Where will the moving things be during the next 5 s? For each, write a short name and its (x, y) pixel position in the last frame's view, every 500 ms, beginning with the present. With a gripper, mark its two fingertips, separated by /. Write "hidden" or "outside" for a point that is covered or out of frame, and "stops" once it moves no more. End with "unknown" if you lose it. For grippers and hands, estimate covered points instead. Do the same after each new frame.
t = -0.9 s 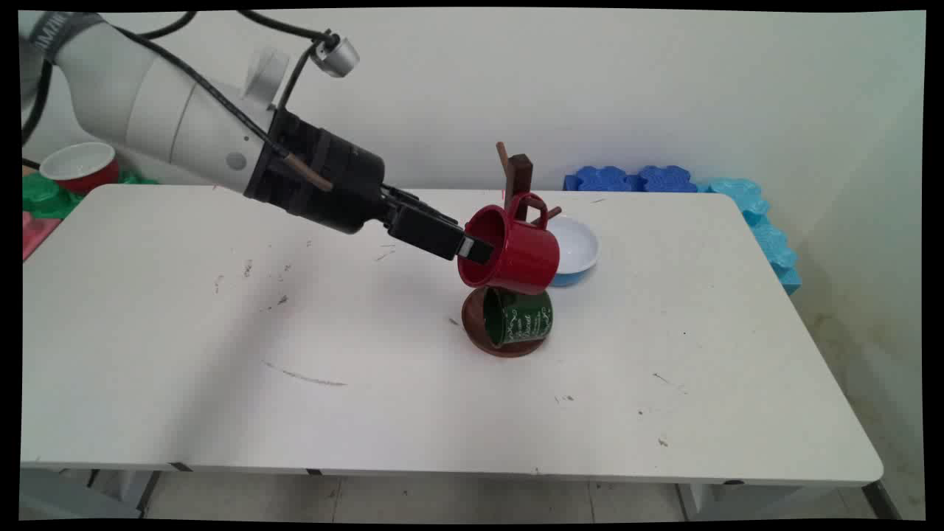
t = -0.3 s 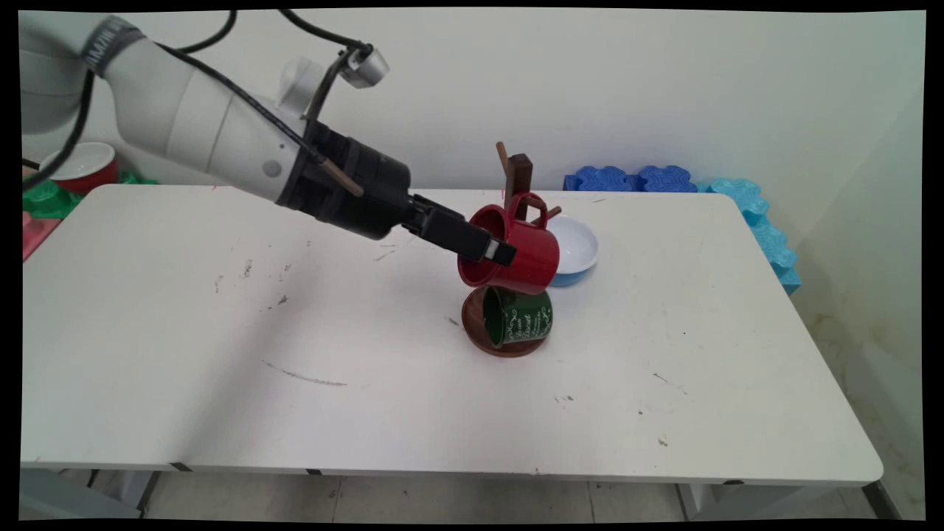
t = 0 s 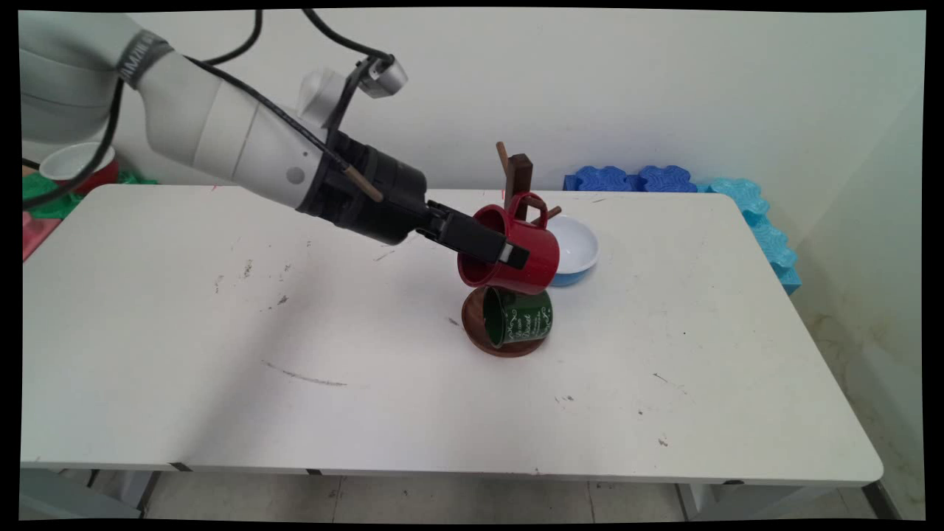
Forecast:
red mug: (510, 246) (510, 246) (511, 247) (520, 239) (524, 230) (521, 226) (514, 227) (509, 231) (510, 236) (516, 246) (507, 258)
black robot gripper: (527, 260)/(509, 242) (538, 265)/(518, 246) (541, 263)/(529, 253) (543, 253)/(537, 248) (544, 246)/(538, 241) (542, 242)/(536, 237) (535, 244)/(529, 239) (531, 247)/(525, 243) (531, 253)/(525, 249) (536, 263)/(530, 259) (525, 278)/(520, 273)

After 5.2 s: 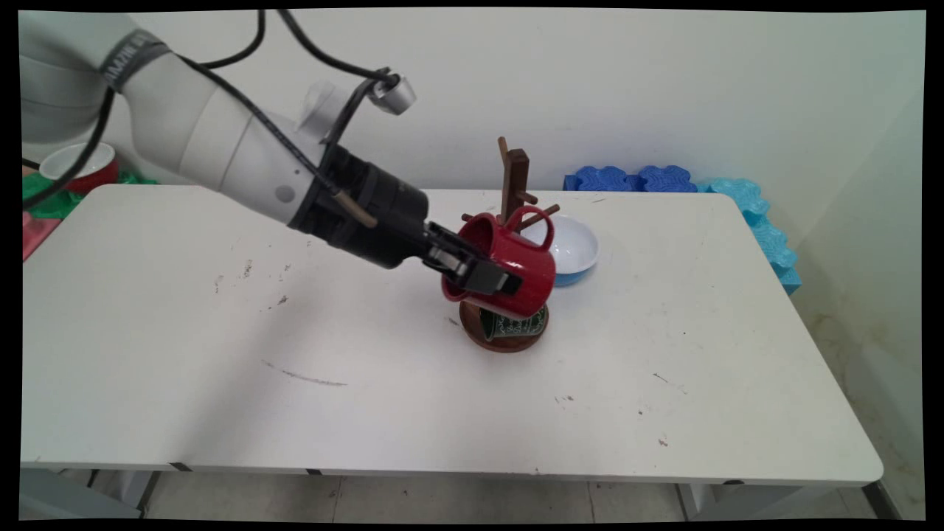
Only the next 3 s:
red mug: (500, 264) (456, 273) (401, 273) (359, 266) (348, 254) (355, 244) (362, 247)
black robot gripper: (518, 285)/(513, 279) (461, 296)/(459, 289) (400, 297)/(400, 290) (356, 290)/(358, 282) (342, 277)/(345, 271) (349, 268)/(352, 262) (356, 270)/(359, 264)

